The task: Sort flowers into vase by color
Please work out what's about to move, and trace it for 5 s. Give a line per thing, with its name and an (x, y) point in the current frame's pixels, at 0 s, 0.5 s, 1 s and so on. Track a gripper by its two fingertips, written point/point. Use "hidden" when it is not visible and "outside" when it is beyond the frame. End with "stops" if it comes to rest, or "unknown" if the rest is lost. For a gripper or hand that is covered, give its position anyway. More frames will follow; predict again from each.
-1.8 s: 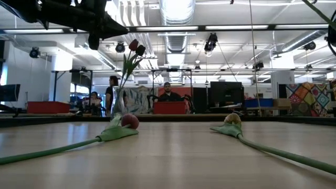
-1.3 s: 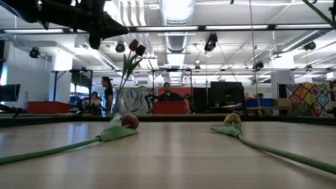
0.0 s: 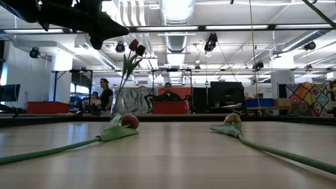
dusky pink tulip: (92, 139) (92, 139) (92, 139) (92, 139) (92, 139) (92, 139) (92, 139) (90, 138) (90, 121) (110, 65) (121, 28)
robot's left gripper: (128, 32)/(128, 32) (128, 32)/(128, 32) (128, 32)/(128, 32) (128, 32)/(128, 32) (125, 39)/(125, 39) (108, 82)/(108, 82) (118, 106)/(131, 100) (117, 131)/(130, 127) (122, 116)/(122, 116) (148, 38)/(148, 38) (122, 11)/(122, 11)

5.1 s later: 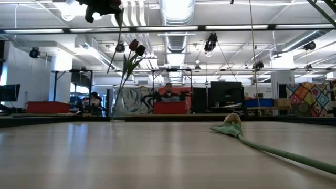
dusky pink tulip: (119, 28) (122, 39) (122, 55) (123, 66) (125, 72) (127, 77) (128, 79) stops
robot's left gripper: (121, 11)/(121, 11) (123, 22)/(123, 22) (125, 34)/(125, 34) (119, 51)/(119, 51) (116, 56)/(119, 55) (114, 46)/(116, 44) (106, 34)/(109, 30) (86, 6)/outside outside outside outside

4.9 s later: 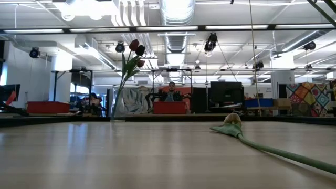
light pink tulip: hidden hidden hidden hidden hidden hidden hidden (19, 108) (108, 36) (207, 3) hidden
robot's left gripper: outside outside (30, 12)/(30, 12) (52, 26)/(52, 26) outside outside outside outside (117, 7)/(117, 7) outside outside
robot's right gripper: outside outside (208, 11)/(208, 11) (220, 16)/(220, 16) (232, 9)/(232, 9) (232, 9)/(232, 9) (232, 9)/(232, 9) (232, 8)/(232, 8) (231, 1)/(231, 1) stops

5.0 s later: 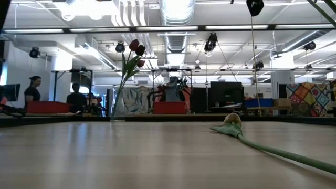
robot's right gripper: outside outside (231, 0)/(231, 0) (231, 0)/(231, 0) (231, 1)/(231, 1) (231, 2)/(231, 2) (231, 2)/(231, 2) (231, 2)/(231, 2) (231, 2)/(231, 2) (235, 11)/(235, 11) (262, 34)/(262, 34)

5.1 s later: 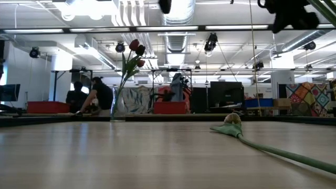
robot's left gripper: outside (160, 3)/(160, 3) (154, 12)/(154, 12) (152, 14)/(152, 14) (152, 15)/(152, 15) (151, 15)/(151, 15) (149, 17)/(149, 17) (149, 17)/(149, 17) stops
robot's right gripper: (272, 38)/(272, 38) (301, 59)/(301, 59) (329, 64)/(330, 64) outside (335, 62)/outside outside outside outside outside outside outside

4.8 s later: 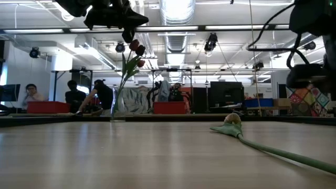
dark purple tulip: hidden hidden (230, 57) (193, 50) (149, 40) (136, 32) (135, 31) (132, 30) (124, 30) (121, 40) (120, 51)
robot's left gripper: (147, 19)/(147, 19) (146, 17)/(146, 17) (146, 16)/(146, 16) (139, 14)/(139, 14) (123, 15)/(123, 15) (128, 20)/(126, 16) (136, 27)/(135, 22) (138, 21)/(138, 20) (130, 19)/(130, 19) (120, 30)/(120, 30) (122, 43)/(122, 43)
robot's right gripper: outside (310, 92)/(311, 92) (247, 63)/(248, 63) (189, 43)/(189, 43) (149, 29)/(149, 29) (139, 16)/(139, 16) (138, 13)/(138, 13) (138, 12)/(138, 12) (138, 8)/(141, 12) (138, 5)/(144, 10) (139, 6)/(144, 11)

